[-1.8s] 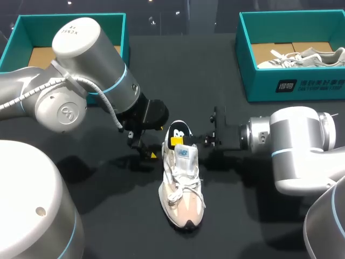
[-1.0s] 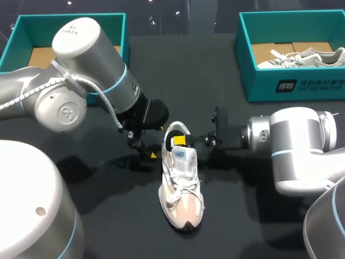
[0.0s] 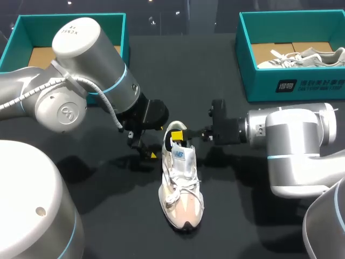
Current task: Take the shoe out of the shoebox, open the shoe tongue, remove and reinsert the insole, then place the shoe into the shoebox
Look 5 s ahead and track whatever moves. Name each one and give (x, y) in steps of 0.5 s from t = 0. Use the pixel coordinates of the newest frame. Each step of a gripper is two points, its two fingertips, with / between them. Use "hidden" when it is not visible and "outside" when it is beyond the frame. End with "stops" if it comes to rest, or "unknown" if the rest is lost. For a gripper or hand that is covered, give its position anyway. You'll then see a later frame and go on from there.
robot's left gripper: (159, 132)/(154, 157) (159, 132)/(154, 157) (155, 130)/(149, 155) (147, 124)/(138, 148) (134, 110)/(120, 133) (124, 99)/(107, 121) (112, 78)/(93, 98) (105, 62)/(83, 81) stops
robot's right gripper: (171, 136)/(172, 136) (173, 141)/(174, 141) (176, 137)/(181, 136) (192, 134)/(198, 134) (213, 126)/(220, 128) (226, 116)/(234, 119) (222, 113)/(228, 115) (210, 114)/(210, 114) (201, 114)/(201, 114) (186, 118)/(186, 118) (182, 128)/(182, 128)

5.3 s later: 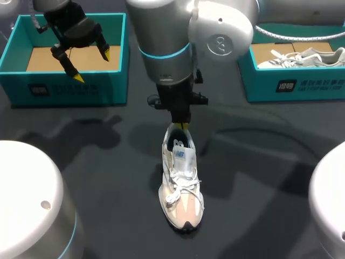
robot's right gripper: (182, 128)/(182, 128) (182, 141)/(182, 141) (183, 149)/(183, 149) (185, 157)/(185, 157) (186, 148)/(186, 148) (189, 155)/(189, 155) (183, 145)/(183, 145) (180, 145)/(180, 145) (177, 152)/(177, 152) (178, 148)/(178, 148) (172, 153)/(183, 152)

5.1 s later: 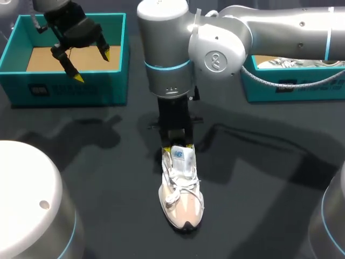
robot's right gripper: (171, 154)/(184, 152) (163, 157)/(190, 153) (162, 156)/(192, 153) (164, 156)/(193, 153) (166, 156)/(192, 154) (174, 161)/(190, 159) (181, 176)/(189, 175) (178, 165)/(184, 165) (177, 162)/(182, 162) (176, 157)/(183, 155) (177, 155)/(185, 153)

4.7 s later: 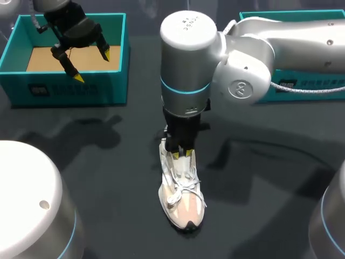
white and pink sneaker: (181, 178) (181, 178) (181, 178) (181, 178) (181, 178) (181, 178) (181, 178) (181, 178) (181, 178) (180, 176) (184, 170)
black insole with white logo: hidden hidden (181, 180) (181, 180) (181, 180) (181, 180) (181, 180) (181, 180) (181, 180) (180, 179) (184, 173)
robot's right gripper: (176, 156)/(183, 155) (175, 147)/(186, 142) (168, 136)/(187, 112) (162, 135)/(170, 106) (170, 136)/(170, 109) (174, 139)/(173, 113) (171, 141)/(169, 116) (174, 143)/(172, 119) (174, 140)/(172, 127) (172, 137)/(172, 133) (178, 128)/(177, 124)

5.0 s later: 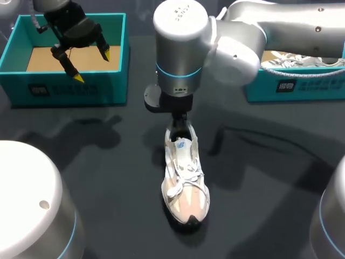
white and pink sneaker: (184, 170) (197, 149) (197, 146) (231, 107) (290, 70) (309, 65) (325, 40) (330, 24) (328, 20) (325, 22) (321, 24)
black insole with white logo: (184, 173) (197, 152) (197, 149) (231, 110) (289, 73) (308, 69) hidden hidden hidden hidden hidden
robot's right gripper: (178, 128)/(177, 124) (191, 103)/(191, 98) (193, 99)/(193, 95) (225, 61)/(225, 56) (278, 26)/(277, 21) (296, 23)/(295, 18) (310, 3)/outside outside outside outside outside

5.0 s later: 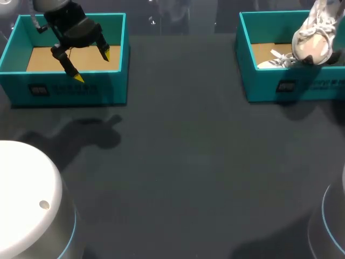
white and pink sneaker: (321, 24) (314, 23) (307, 12) (302, 8) (301, 8) (300, 14) (299, 23) (297, 28) (295, 31) (294, 34) (293, 38)
robot's right gripper: outside outside outside outside outside (344, 10)/outside (343, 17)/outside (338, 21)/(343, 20) (336, 24)/(340, 23) (333, 28)/(337, 27) (331, 34)/(335, 33)

